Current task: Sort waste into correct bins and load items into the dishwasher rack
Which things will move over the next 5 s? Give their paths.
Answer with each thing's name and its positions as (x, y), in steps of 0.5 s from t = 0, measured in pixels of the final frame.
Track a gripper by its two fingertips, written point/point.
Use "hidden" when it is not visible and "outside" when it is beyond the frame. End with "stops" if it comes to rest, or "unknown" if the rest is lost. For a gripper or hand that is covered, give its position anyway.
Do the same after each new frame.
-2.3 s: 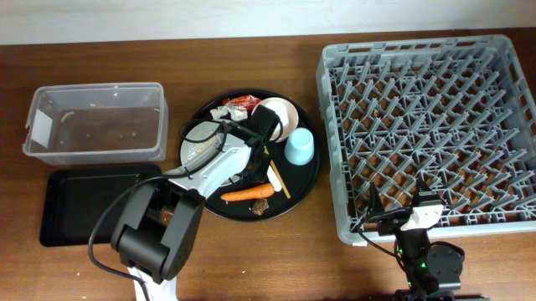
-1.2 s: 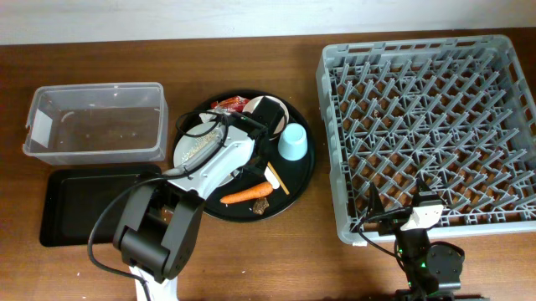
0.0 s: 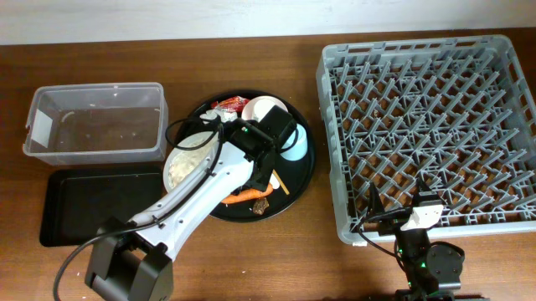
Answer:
grey plate: (204, 168) (175, 179) (146, 189) (126, 195) (120, 194) (115, 193) (107, 176) (102, 170) (98, 171) (97, 175) (214, 148)
rice and food shavings: (197, 168) (170, 179) (143, 191) (124, 201) (116, 209) (109, 217) (103, 216) (100, 215) (100, 215) (100, 215) (100, 210)
robot's left gripper: (240, 176)/(240, 176) (209, 180)/(209, 180) (163, 180)/(163, 180) (170, 189)/(170, 189) (153, 180)/(153, 180) (133, 173)/(133, 173) (111, 163)/(111, 163) (110, 160)/(110, 160) (103, 158)/(103, 158) (102, 160)/(102, 160) (239, 152)/(239, 152)

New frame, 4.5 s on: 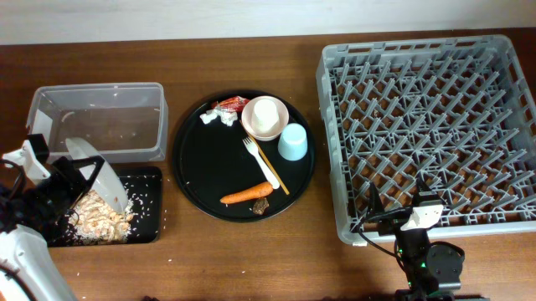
grey plate: (97, 175) (214, 148) (212, 153) stops
carrot: (248, 194) (248, 194) (248, 194) (248, 194) (248, 194) (248, 193) hidden hidden hidden (92, 226) (90, 226)
robot's left gripper: (102, 160)/(102, 160) (239, 152)/(239, 152) (243, 157)/(243, 157) (232, 167)/(247, 174) (250, 189)/(255, 204) (249, 187)/(254, 201) (244, 182)/(248, 189) (105, 200)/(112, 194) (87, 229)/(92, 218) (180, 166)/(195, 162) (247, 191)/(276, 201)

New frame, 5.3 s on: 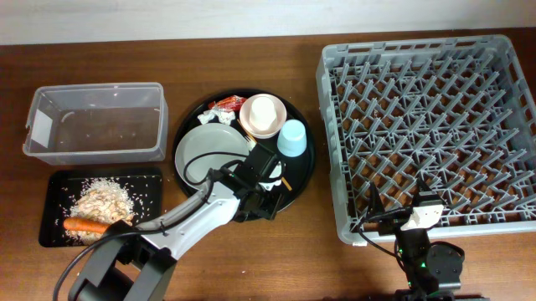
brown food scrap: hidden hidden (139, 185) hidden hidden hidden hidden hidden hidden (137, 215) (137, 215)
red wrapper: (229, 104) (229, 104) (229, 104) (229, 104) (229, 104) (229, 104) (229, 104) (229, 104) (151, 120) (73, 135) hidden
robot's left gripper: (259, 197)/(277, 206) (260, 198)/(271, 203) (205, 165)/(212, 165) (116, 213)/(125, 205) (170, 170)/(194, 164) (210, 81)/(239, 89) (208, 101)/(224, 105) (208, 95)/(225, 100) (219, 101)/(219, 101) (78, 120)/(78, 120) (63, 130)/(63, 130)

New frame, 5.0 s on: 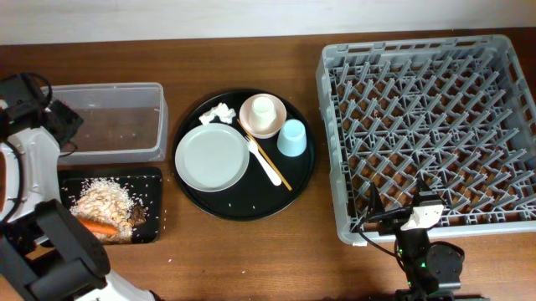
crumpled white tissue: (218, 114) (218, 114) hidden hidden hidden (123, 138) hidden hidden (120, 139) stops
robot's left gripper: (63, 130)/(63, 130) (103, 97)/(127, 83) (204, 104)/(230, 102) (209, 114)/(211, 114) (105, 99)/(105, 99) (106, 124)/(132, 109) (149, 150)/(184, 128) (206, 131)/(245, 122) stops
robot's right gripper: (374, 183)/(417, 179) (374, 183)/(417, 179) (374, 183)/(417, 179) (374, 183)/(417, 179) (374, 183)/(417, 179) (374, 183)/(417, 179) (374, 183)/(417, 179) (371, 184)/(414, 179) (378, 186)/(424, 177) (309, 149)/(313, 149) (303, 112)/(303, 112)

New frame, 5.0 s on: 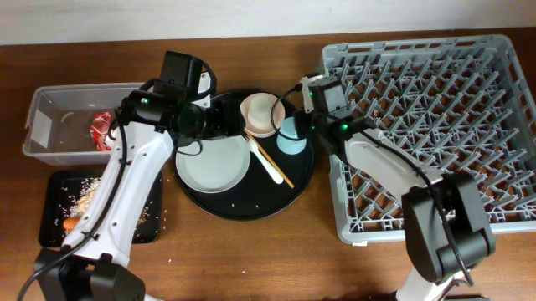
grey plate: (213, 159) (213, 159) (213, 159) (213, 159) (217, 143) (222, 122) (222, 122) (222, 122) (225, 121) (235, 115) (235, 115)
light blue cup: (291, 135) (293, 146) (284, 145) (280, 149) (257, 154) (229, 160) (229, 162) (229, 164) (231, 161) (237, 151) (248, 137)
small white cup: (261, 111) (261, 111) (261, 111) (261, 111) (271, 122) (284, 136) stops
pink bowl: (261, 115) (261, 115) (261, 115) (261, 115) (270, 125) (282, 139) stops
white plastic fork: (264, 160) (264, 160) (264, 160) (263, 160) (253, 162) (240, 164) (240, 164) (240, 164) (243, 165) (259, 170) (259, 170)
wooden chopstick: (265, 154) (265, 154) (265, 154) (264, 154) (257, 158) (248, 163) (248, 163) (248, 163) (251, 163) (262, 164) (262, 164)
robot's left gripper: (203, 132)/(243, 123) (203, 132)/(243, 123) (203, 131)/(243, 123) (203, 132)/(243, 123) (203, 132)/(243, 123) (203, 131)/(243, 122) (230, 147)/(258, 142) (213, 158)/(231, 154) (224, 161)/(245, 156) (216, 150)/(216, 150) (207, 100)/(207, 100)
robot's right gripper: (303, 112)/(303, 112) (303, 121)/(305, 120) (290, 155)/(292, 154) (302, 120)/(302, 120) (274, 156)/(274, 156) (349, 117)/(363, 118) (370, 127)/(389, 130) (372, 128)/(391, 131) (374, 128)/(392, 132) (375, 130)/(394, 133) (342, 137)/(361, 134)

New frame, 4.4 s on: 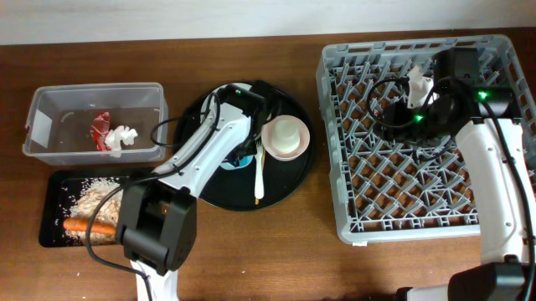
light blue cup: (235, 154) (246, 140) (256, 126) (260, 125) (342, 106) (395, 128) (378, 141) stops
small white cup: (286, 135) (286, 135) (286, 135) (286, 135) (286, 135) (286, 135) (286, 135) (286, 135) hidden hidden (234, 115)
robot's left gripper: (221, 157)/(221, 157) (227, 110)/(227, 110) (250, 112)/(250, 112) (256, 116)/(256, 117) (230, 123)/(231, 124) (215, 121)/(244, 122) (209, 122)/(247, 124) (263, 119)/(299, 124) (276, 129)/(306, 134) (273, 133)/(296, 137) (216, 108)/(239, 103)
robot's right gripper: (375, 129)/(394, 133) (358, 139)/(387, 141) (280, 148)/(284, 123) (267, 140)/(270, 121) (371, 105)/(392, 104) (387, 136)/(409, 138) (373, 132)/(414, 136) (381, 136)/(423, 142) (379, 145)/(419, 152) stops

